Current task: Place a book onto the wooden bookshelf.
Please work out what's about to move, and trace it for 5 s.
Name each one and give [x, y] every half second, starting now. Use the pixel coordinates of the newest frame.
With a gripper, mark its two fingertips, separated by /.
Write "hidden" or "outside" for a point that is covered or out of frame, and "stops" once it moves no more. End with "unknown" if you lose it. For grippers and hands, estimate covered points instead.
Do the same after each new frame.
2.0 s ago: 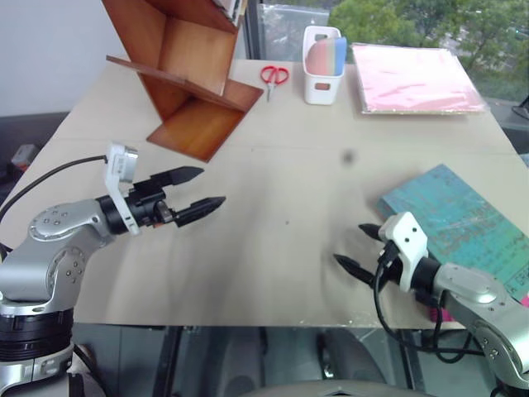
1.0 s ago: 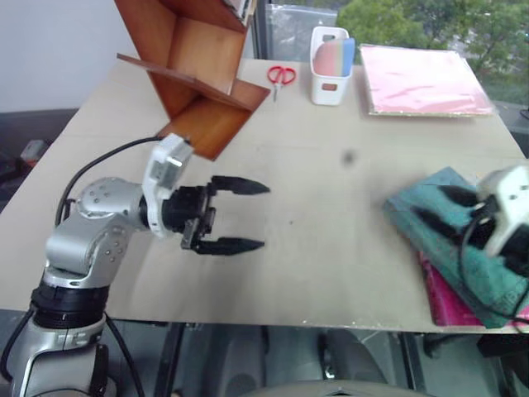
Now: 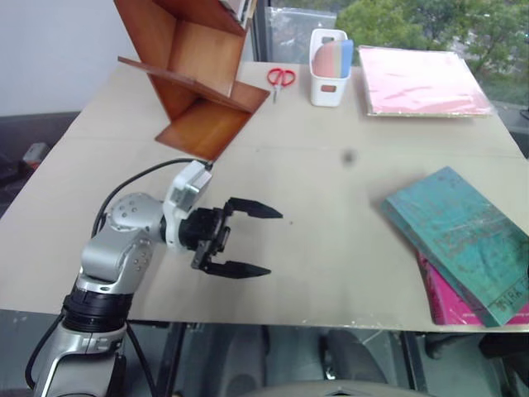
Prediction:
teal book: [461, 236] [461, 236] [461, 236] [455, 234] [421, 228] [376, 217] [335, 209] [327, 209] [337, 210] stops
magenta book: [469, 263] [469, 263] [469, 263] [464, 261] [436, 253] [391, 241] [353, 231] [348, 231] [359, 232] stops
left gripper: [283, 216]/[271, 272] [288, 210]/[282, 264] [295, 203]/[291, 257] [297, 202]/[294, 255] [297, 201]/[294, 254] [286, 204]/[284, 256] [261, 209]/[261, 261] [246, 204]/[250, 254] [248, 190]/[257, 236] [256, 184]/[265, 230] [264, 178]/[273, 224]
right gripper: outside outside outside outside [474, 251]/[471, 260] [435, 236]/[434, 244] [391, 218]/[390, 227] [386, 214]/[386, 222] [399, 210]/[398, 218] [393, 201]/[391, 207] [388, 192]/[384, 196]

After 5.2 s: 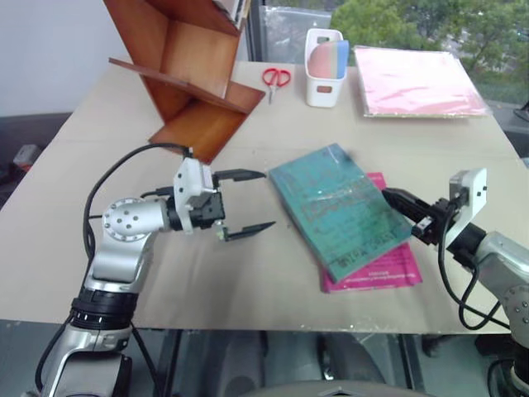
teal book: [337, 210] [339, 210] [341, 210] [341, 210] [341, 210] [341, 210] [345, 211] [349, 212] [351, 210] [328, 195] [288, 146]
magenta book: [359, 232] [360, 231] [361, 231] [361, 231] [361, 231] [362, 231] [366, 232] [369, 232] stops
left gripper: [267, 175]/[276, 222] [266, 182]/[274, 227] [264, 192]/[272, 236] [261, 197]/[271, 239] [260, 200]/[270, 241] [260, 205]/[272, 237] [289, 206]/[292, 230] [319, 208]/[312, 222] [326, 207]/[320, 219] [306, 197]/[302, 206] [268, 162]/[263, 165]
right gripper: [386, 188]/[381, 192] [398, 208]/[384, 226] [412, 229]/[387, 265] [414, 230]/[389, 269] [414, 230]/[389, 270] [416, 232]/[391, 273] [418, 232]/[390, 273] [420, 232]/[389, 274] [421, 231]/[389, 273] [413, 224]/[383, 266] [397, 207]/[368, 244]

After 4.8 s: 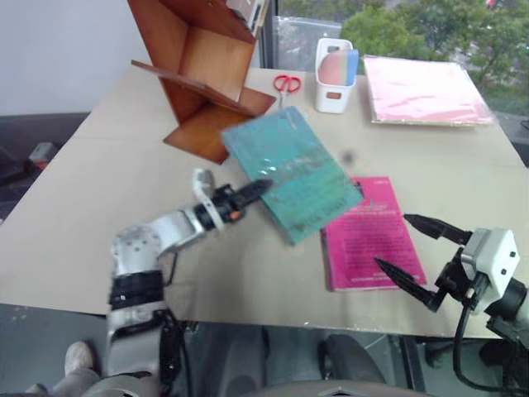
teal book: [290, 174] [284, 103] [272, 92] [289, 82] [304, 74] [226, 84] [203, 74] [198, 71] [193, 68] stops
left gripper: [273, 182]/[269, 189] [260, 133]/[252, 131] [236, 112]/[231, 101] [247, 97]/[243, 80] [255, 67]/[256, 50] [192, 75]/[197, 61] [169, 68]/[174, 55] [167, 78]/[165, 45] [164, 88]/[156, 34] [220, 105]/[202, 52] [288, 127]/[261, 76]
right gripper: [403, 216]/[374, 258] [388, 193]/[360, 224] [390, 169]/[361, 205] [389, 149]/[359, 188] [400, 149]/[366, 184] [398, 133]/[365, 170] [389, 120]/[355, 160] [382, 115]/[348, 160] [374, 111]/[341, 160] [377, 106]/[343, 156] [380, 102]/[346, 152]

